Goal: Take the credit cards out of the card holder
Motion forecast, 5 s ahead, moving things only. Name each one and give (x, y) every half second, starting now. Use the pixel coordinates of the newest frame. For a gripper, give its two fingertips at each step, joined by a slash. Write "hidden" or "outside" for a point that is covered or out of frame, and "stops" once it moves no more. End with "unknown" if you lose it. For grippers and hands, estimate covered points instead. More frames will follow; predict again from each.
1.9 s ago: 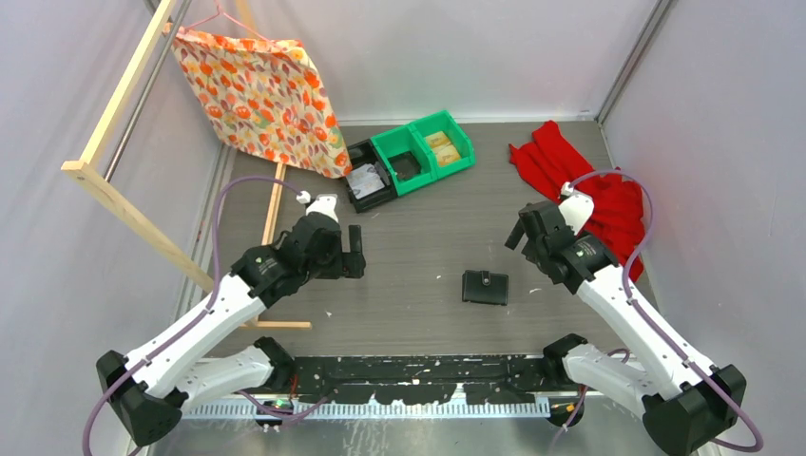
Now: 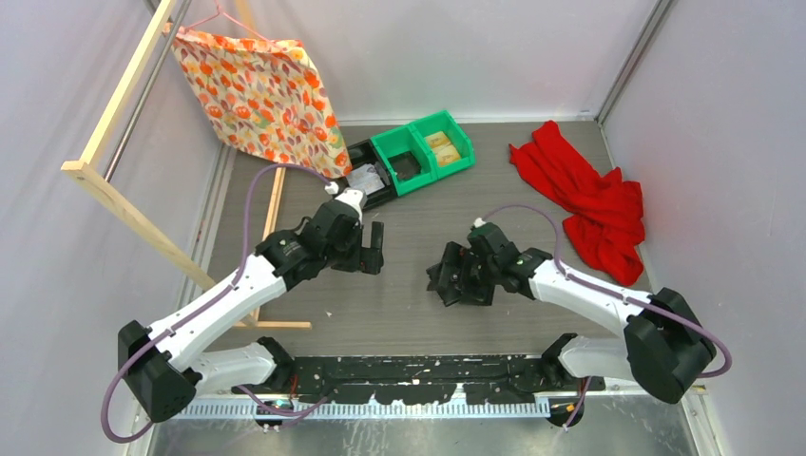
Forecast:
black card holder: (471, 288) (460, 285) (450, 282) (447, 278) (445, 273) (446, 272) (445, 268) (448, 268) (448, 268) (448, 267) (442, 265)
robot's left gripper: (346, 255)/(382, 261) (356, 266)/(391, 266) (370, 276)/(402, 271) (370, 276)/(402, 271) (371, 277)/(403, 272) (370, 278)/(403, 273) (369, 281)/(401, 277) (376, 281)/(407, 276) (377, 281)/(409, 275) (373, 276)/(403, 268) (370, 279)/(399, 268)
robot's right gripper: (431, 287)/(461, 299) (452, 272)/(471, 273) (452, 280)/(466, 277) (449, 277)/(459, 274) (448, 271)/(463, 267) (447, 266)/(460, 262) (450, 260)/(450, 259) (449, 257)/(450, 257) (463, 253)/(488, 259) (454, 272)/(469, 278) (457, 271)/(457, 271)

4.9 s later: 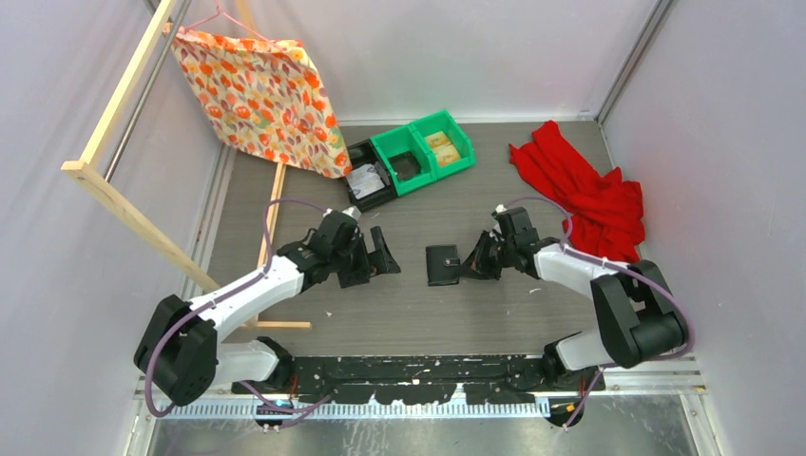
robot's left gripper: (370, 280)/(398, 269) (394, 278)/(415, 262) (401, 276)/(419, 258) (408, 278)/(427, 261) (423, 282)/(441, 267) (424, 282)/(441, 267) (420, 282)/(439, 267) (410, 283)/(422, 264) (421, 272)/(425, 255) (427, 257)/(428, 248) (428, 252)/(428, 251)
robot's right gripper: (458, 273)/(458, 273) (450, 261)/(450, 261) (452, 274)/(454, 276) (453, 286)/(461, 293) (447, 279)/(451, 284) (446, 277)/(447, 278) (446, 270)/(446, 270) (445, 269)/(445, 269) (442, 261)/(442, 261) (442, 267)/(442, 268) (448, 257)/(454, 263)

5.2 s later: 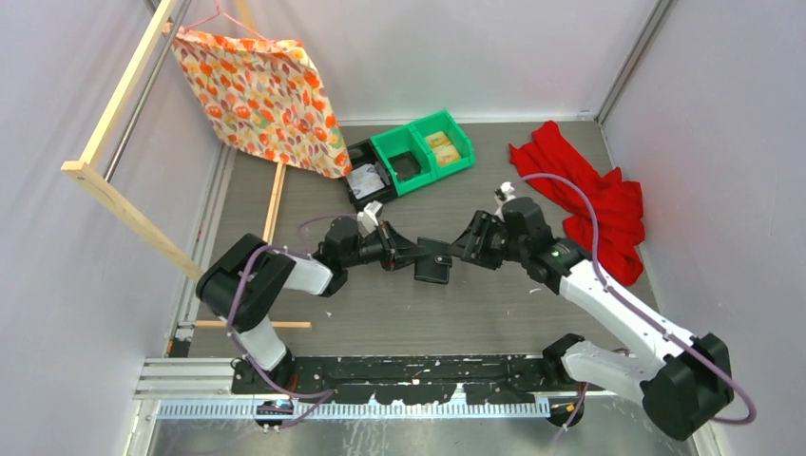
black card holder: (433, 261) (425, 267) (421, 270) (417, 272) (413, 273) (413, 271) (417, 266) (421, 260) (423, 264) (431, 282) (432, 282)
robot's left gripper: (428, 254)/(429, 253) (420, 260)/(421, 259) (415, 264)/(416, 264) (412, 265)/(413, 265) (407, 265)/(409, 265) (408, 258)/(410, 257) (413, 260)/(414, 259) (416, 252)/(417, 251) (415, 252)/(416, 251) (393, 267)/(408, 258) (391, 285)/(415, 276)
robot's right gripper: (447, 251)/(461, 257) (435, 266)/(455, 268) (422, 265)/(443, 266) (420, 271)/(441, 272) (421, 271)/(440, 271) (450, 284)/(467, 283) (454, 255)/(473, 259) (435, 258)/(451, 264) (444, 263)/(444, 263) (450, 272)/(451, 273) (451, 277)/(452, 277)

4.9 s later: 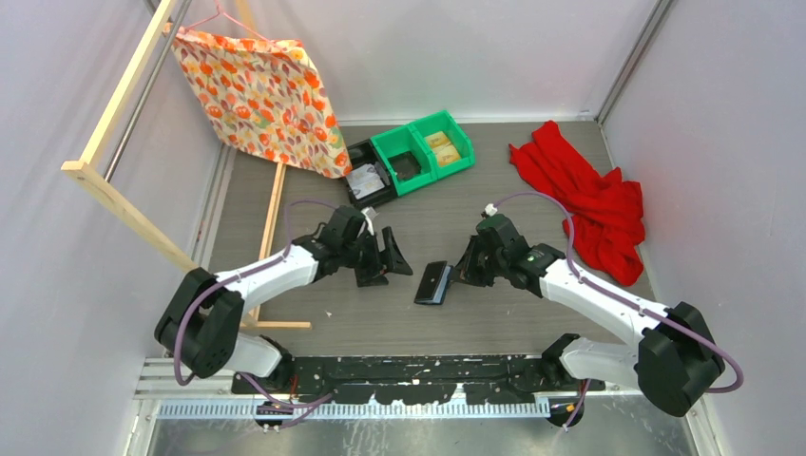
black card holder: (433, 282) (427, 281) (427, 282) (429, 283) (448, 290) stops
robot's left gripper: (389, 282)/(412, 272) (412, 278)/(440, 280) (406, 283)/(428, 285) (406, 280)/(428, 282) (405, 282)/(427, 282) (414, 279)/(433, 279) (428, 277)/(444, 277) (452, 273)/(462, 271) (460, 282)/(469, 279) stops
robot's right gripper: (451, 277)/(452, 277) (447, 271)/(448, 271) (445, 267)/(446, 267) (465, 281)/(465, 281) (493, 302)/(494, 302) (493, 301)/(494, 301) (493, 301)/(494, 301) (493, 301)/(494, 301) (485, 283)/(498, 288) (471, 275)/(472, 275) (471, 296)/(471, 296)

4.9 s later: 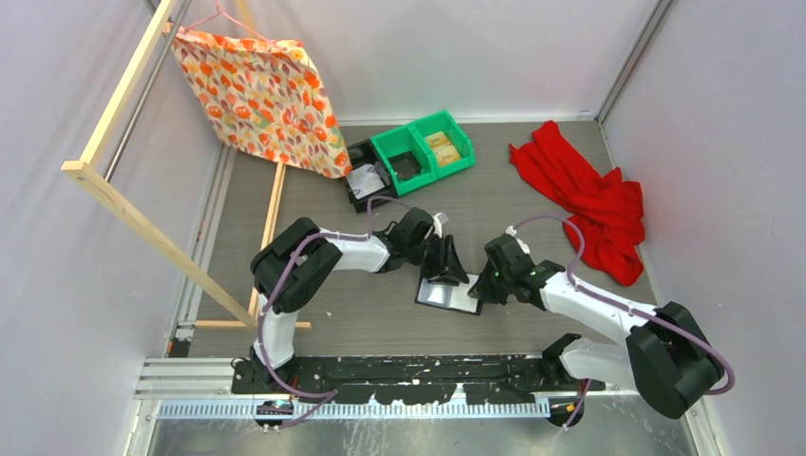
robot's left gripper: (460, 284)/(469, 281) (456, 265)/(465, 262) (428, 282)/(438, 280) (449, 288)/(457, 286) (459, 285)/(461, 285) (469, 288)/(470, 288) (470, 295)/(476, 294) (473, 302)/(485, 301) (472, 304)/(482, 303) (454, 290)/(466, 290) (437, 285)/(449, 284)
robot's right gripper: (471, 293)/(471, 293) (470, 294)/(470, 294) (470, 294)/(470, 294) (469, 293)/(469, 293) (479, 293)/(479, 293) (482, 293)/(484, 295) (485, 277)/(489, 279) (481, 268)/(485, 271) (483, 283)/(485, 285) stops

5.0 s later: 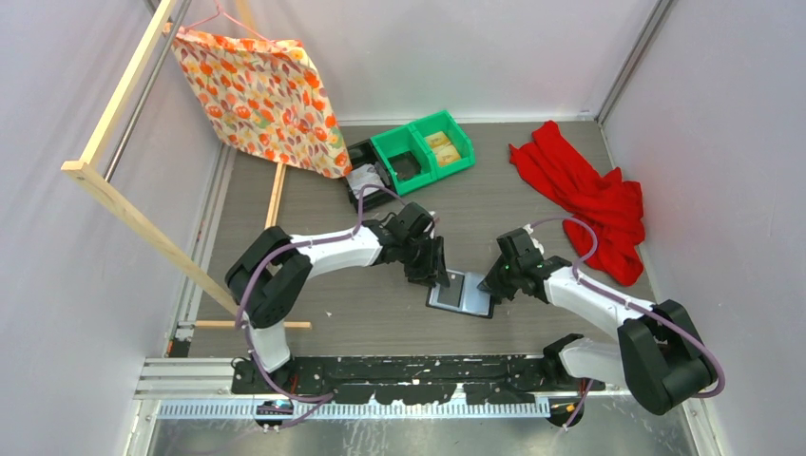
robot's right gripper: (481, 286)/(482, 288) (480, 286)/(482, 287) (480, 286)/(482, 287) (480, 286)/(482, 287) (480, 285)/(482, 287) (480, 285)/(482, 287) (480, 285)/(482, 287) (480, 285)/(482, 287) (480, 285)/(482, 286) (480, 286)/(482, 287) (464, 280)/(471, 285)

